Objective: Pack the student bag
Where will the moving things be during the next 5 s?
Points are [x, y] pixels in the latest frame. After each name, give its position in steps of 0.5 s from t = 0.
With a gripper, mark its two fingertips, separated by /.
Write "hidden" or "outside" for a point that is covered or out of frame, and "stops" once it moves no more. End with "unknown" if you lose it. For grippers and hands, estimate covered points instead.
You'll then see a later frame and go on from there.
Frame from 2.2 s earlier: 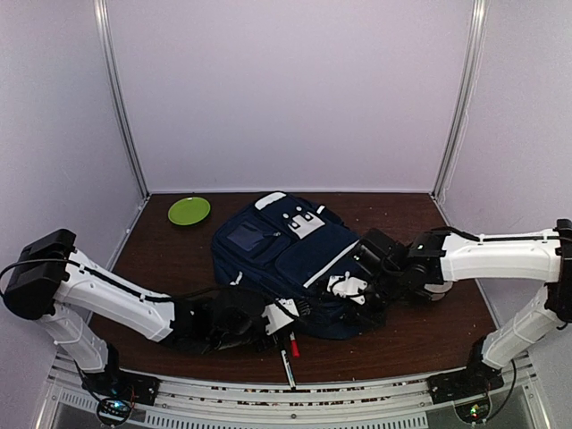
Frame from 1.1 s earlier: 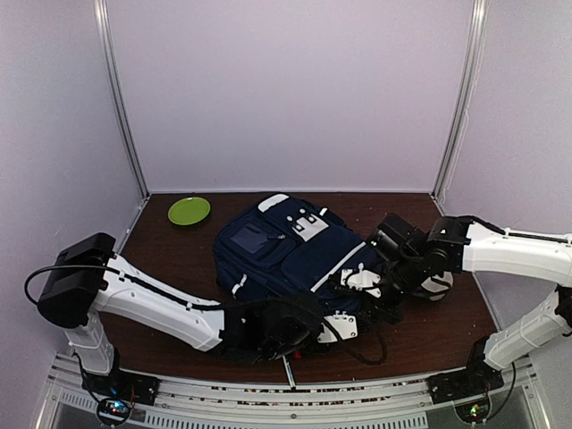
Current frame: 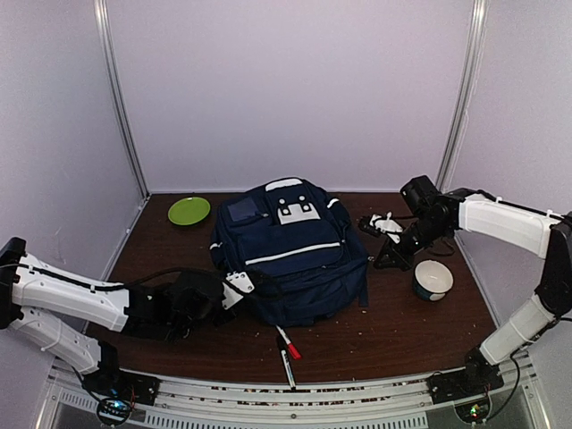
navy blue backpack: [289, 253] [295, 258] [302, 264] [299, 265] [299, 264] [299, 266] [298, 267] [297, 268] [295, 269] [292, 270] [290, 271]
white marker with black cap: [286, 362] [285, 363] [283, 365] [282, 366] [282, 366] [282, 366] [282, 366] [281, 366] [277, 368] stops
white marker with red cap: [288, 342] [283, 343] [278, 343] [271, 344] [271, 344] [271, 344] [271, 344] [269, 344] [261, 344] [252, 343] [249, 342]
left gripper: [256, 304]/[254, 309] [300, 316]/[297, 321] [343, 328]/[341, 333] [326, 331]/[323, 336] [327, 329]/[324, 334] [291, 321]/[288, 330] [252, 313]/[249, 327] [267, 304]/[259, 323] [294, 295]/[288, 313] [307, 287]/[304, 301] [298, 282]/[296, 291]
right gripper: [372, 260]/[374, 265] [372, 275]/[374, 279] [372, 289]/[374, 294] [371, 269]/[374, 273] [369, 258]/[372, 262] [360, 275]/[364, 280] [345, 299]/[349, 304] [342, 292]/[350, 298] [331, 278]/[337, 284] [316, 275]/[319, 280] [313, 276]/[316, 281]

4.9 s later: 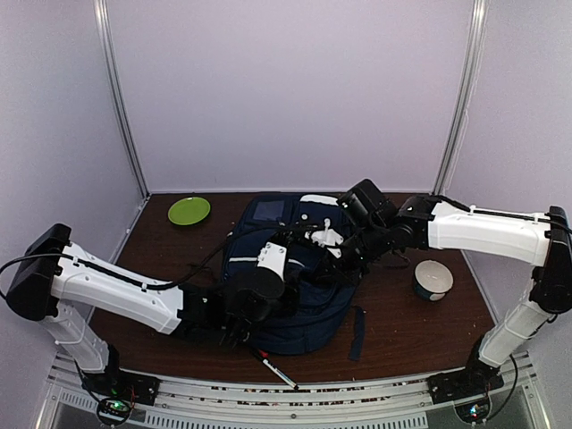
left gripper: [299, 282]/[297, 291] [296, 282]/[294, 290] [286, 282]/[288, 291] [258, 284]/[260, 295] [249, 281]/[247, 292] [281, 277]/[283, 286] [287, 276]/[288, 285] [277, 279]/[275, 290] [281, 278]/[279, 288] [275, 272]/[274, 278] [230, 273]/[227, 284]
right gripper: [313, 276]/[316, 281] [313, 275]/[316, 280] [314, 272]/[317, 277] [315, 260]/[318, 265] [316, 260]/[319, 265] [318, 260]/[322, 265] [319, 260]/[323, 265] [320, 257]/[323, 261] [320, 255]/[324, 260] [322, 252]/[325, 257] [331, 245]/[337, 251]

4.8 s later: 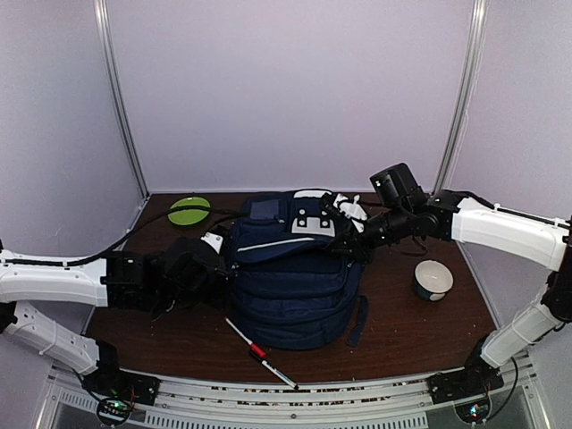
white marker with black cap: [273, 369] [273, 369] [273, 369] hidden hidden [270, 350] [319, 332] [357, 295] [355, 292] [342, 274] [321, 262]
left gripper: [232, 271]/[231, 276] [225, 276]/[221, 299] [209, 273]/[205, 298] [200, 281]/[194, 307] [192, 283]/[187, 309] [194, 283]/[188, 310] [226, 273]/[216, 291] [275, 279]/[271, 290] [284, 285]/[279, 295] [278, 254]/[272, 262] [278, 247]/[274, 253]
right gripper: [326, 246]/[330, 250] [341, 242]/[350, 254] [310, 353]/[311, 366] [282, 383]/[286, 397] [281, 373]/[282, 383] [291, 352]/[293, 358] [346, 332]/[348, 337] [381, 301]/[380, 306] [379, 299]/[378, 304] [366, 280]/[365, 286] [345, 267]/[344, 272]

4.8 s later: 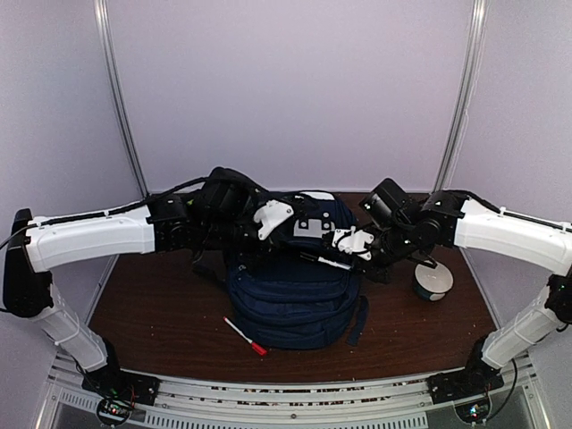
white marker with black cap: [328, 261] [307, 265] [303, 257] hidden hidden hidden hidden hidden hidden hidden hidden
white marker with red cap: [245, 336] [245, 336] [245, 336] [245, 336] [245, 336] [245, 336] [244, 336] [240, 339] [233, 341] [283, 323] [336, 304]
left gripper: [276, 248]/[272, 256] [282, 243]/[278, 249] [285, 242]/[281, 248] [269, 250]/[252, 266] [235, 265]/[224, 283] [227, 272]/[218, 292] [229, 275]/[219, 296] [228, 276]/[219, 297] [227, 275]/[216, 297] [251, 277]/[238, 293] [276, 278]/[263, 289]
right gripper: [352, 265]/[351, 271] [331, 269]/[330, 275] [325, 259]/[327, 268] [338, 265]/[340, 275] [291, 332]/[294, 346] [263, 351]/[269, 368] [255, 344]/[259, 356] [249, 343]/[248, 349] [247, 342]/[245, 348] [303, 327]/[301, 332] [362, 310]/[360, 315]

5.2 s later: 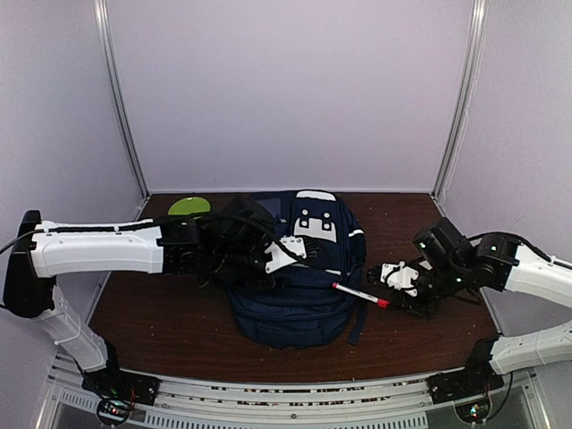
white marker with red cap: [361, 295] [364, 287] [358, 277] [347, 266] [357, 264] [337, 271] [303, 264] hidden hidden hidden hidden
left gripper: [288, 279]/[274, 287] [290, 277]/[284, 287] [291, 271]/[286, 279] [288, 257]/[284, 265] [288, 252]/[283, 260] [289, 248]/[284, 255] [285, 243]/[280, 250] [283, 238]/[265, 253] [226, 274]/[209, 293] [233, 279]/[216, 292] [236, 276]/[225, 284]
right gripper: [390, 302]/[388, 307] [390, 295]/[389, 300] [385, 285]/[383, 291] [372, 274]/[370, 280] [385, 272]/[384, 278] [367, 276]/[366, 281] [327, 268]/[325, 274] [334, 261]/[337, 273] [344, 284]/[350, 295] stops

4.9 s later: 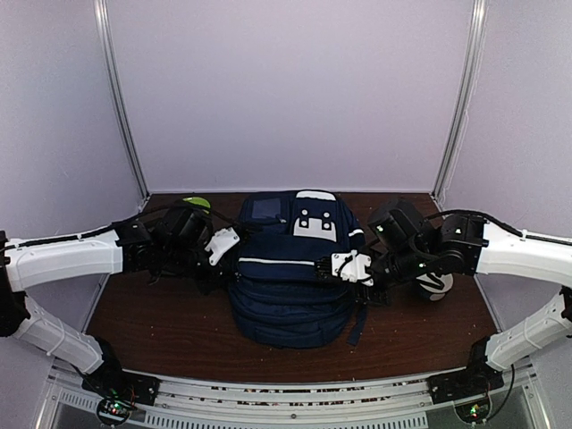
navy blue backpack: [293, 266] [293, 266] [294, 266] [308, 268] [312, 269] [312, 269] [312, 267] [315, 266] stops
left gripper: [236, 276]/[223, 285] [235, 276]/[231, 280] [239, 272]/[235, 276] [285, 287]/[281, 293] [286, 292]/[271, 302] [273, 293]/[266, 302] [287, 294]/[282, 300] [301, 303]/[296, 308] [294, 299]/[290, 305] [295, 290]/[290, 299] [316, 291]/[310, 298]
right gripper: [343, 286]/[349, 298] [341, 292]/[344, 298] [338, 289]/[341, 294] [337, 283]/[340, 289] [319, 295]/[328, 304] [297, 302]/[304, 313] [296, 304]/[301, 313] [304, 295]/[312, 303] [317, 292]/[322, 297] [331, 286]/[335, 290] [345, 281]/[349, 286]

